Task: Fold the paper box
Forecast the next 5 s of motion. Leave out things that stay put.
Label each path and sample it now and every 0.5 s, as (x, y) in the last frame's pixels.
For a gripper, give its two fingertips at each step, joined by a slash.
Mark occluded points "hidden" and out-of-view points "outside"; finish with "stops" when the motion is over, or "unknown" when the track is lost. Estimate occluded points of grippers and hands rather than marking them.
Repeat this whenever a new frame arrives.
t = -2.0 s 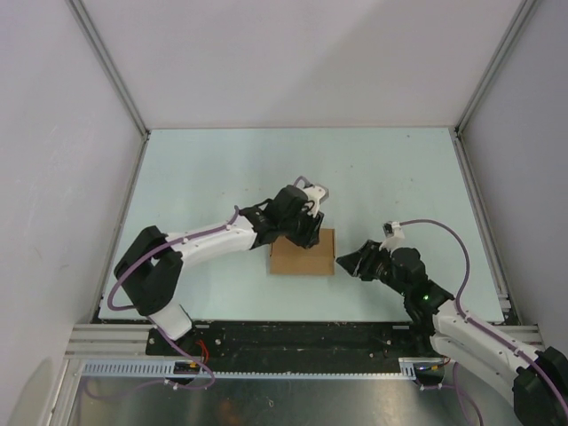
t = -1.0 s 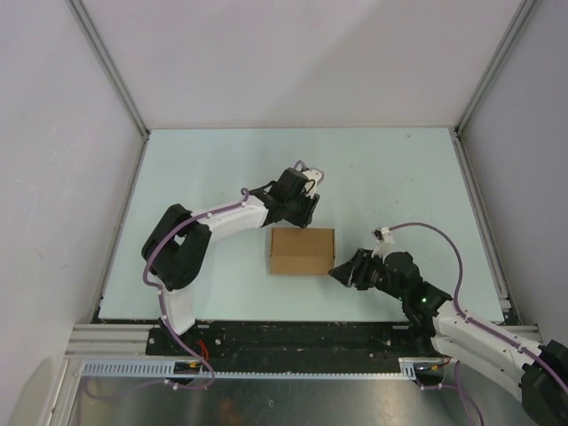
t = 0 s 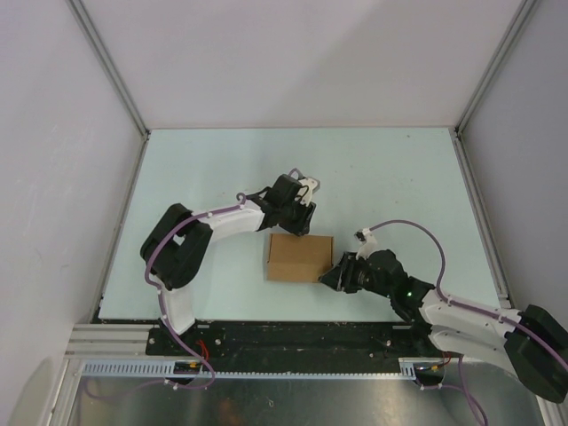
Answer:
brown cardboard box: (300, 258) (300, 260) (299, 261) (300, 260) (300, 260) (300, 259) (299, 262) (301, 265) (303, 268) stops
robot's left gripper: (298, 226)/(308, 231) (298, 227)/(307, 233) (297, 229)/(306, 234) (296, 229)/(305, 234) (296, 229)/(305, 234) (295, 230)/(304, 235) (292, 235)/(302, 240) (289, 241)/(298, 245) (284, 247)/(294, 250) stops
robot's right gripper: (319, 278)/(325, 278) (319, 275)/(323, 275) (318, 275)/(322, 274) (319, 273)/(323, 272) (318, 273)/(323, 271) (319, 270)/(323, 268) (318, 271)/(322, 269) (318, 271)/(322, 269) (326, 259)/(330, 258) (343, 263)/(343, 263) (341, 263)/(341, 263)

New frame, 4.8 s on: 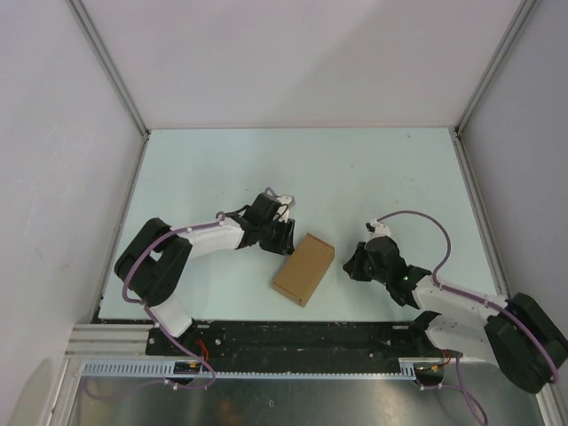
brown cardboard box: (304, 270) (304, 270) (307, 270) (311, 270) (311, 271) (311, 271) (314, 272) (315, 274) (315, 277) (317, 281) (317, 281)
robot's left gripper: (283, 250)/(293, 252) (288, 245)/(297, 248) (291, 245)/(300, 248) (291, 245)/(301, 248) (278, 256)/(288, 258) (274, 270)/(285, 273) (282, 274)/(293, 277) (282, 278)/(294, 281) (284, 282)/(295, 285) (270, 288)/(286, 292) (245, 262)/(273, 266)
robot's right gripper: (344, 266)/(344, 266) (337, 259)/(337, 259) (334, 253)/(334, 253) (335, 252)/(335, 252) (342, 259)/(342, 259) (332, 296)/(332, 296) (327, 302)/(327, 302) (325, 304)/(325, 304) (330, 301)/(330, 301) (346, 294)/(349, 295) (351, 275)/(367, 278)

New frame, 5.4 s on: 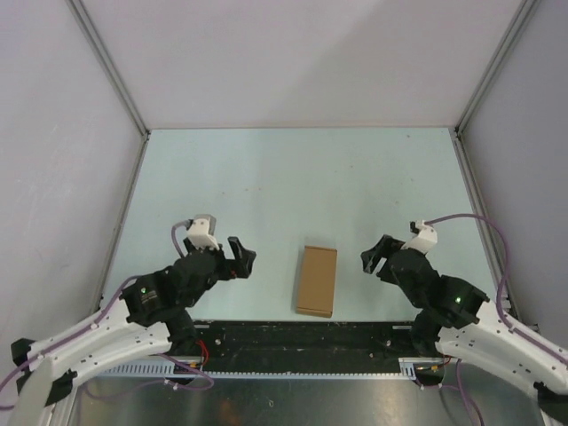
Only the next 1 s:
robot's left gripper: (224, 251)/(253, 251) (199, 239)/(229, 234) (203, 242)/(233, 238)
robot's right gripper: (363, 255)/(385, 261) (376, 240)/(398, 249) (376, 240)/(398, 249)

